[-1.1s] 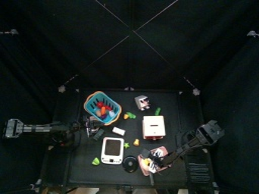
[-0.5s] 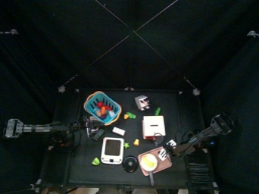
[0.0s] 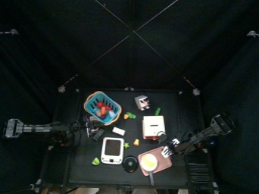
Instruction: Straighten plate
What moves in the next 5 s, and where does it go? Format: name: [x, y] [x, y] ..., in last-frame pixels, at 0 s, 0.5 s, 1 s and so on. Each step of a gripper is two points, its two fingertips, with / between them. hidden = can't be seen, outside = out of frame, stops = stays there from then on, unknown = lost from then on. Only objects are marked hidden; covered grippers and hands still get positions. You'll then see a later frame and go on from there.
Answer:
robot's right gripper: [162, 151]/[167, 145] [161, 152]/[167, 146] [161, 152]/[166, 147] [162, 151]/[166, 148] [162, 149]/[166, 147] [163, 149]/[167, 147] [164, 149]/[168, 148] [164, 150]/[169, 149] [165, 150]/[170, 150] [163, 152]/[170, 150] [162, 150]/[170, 148]

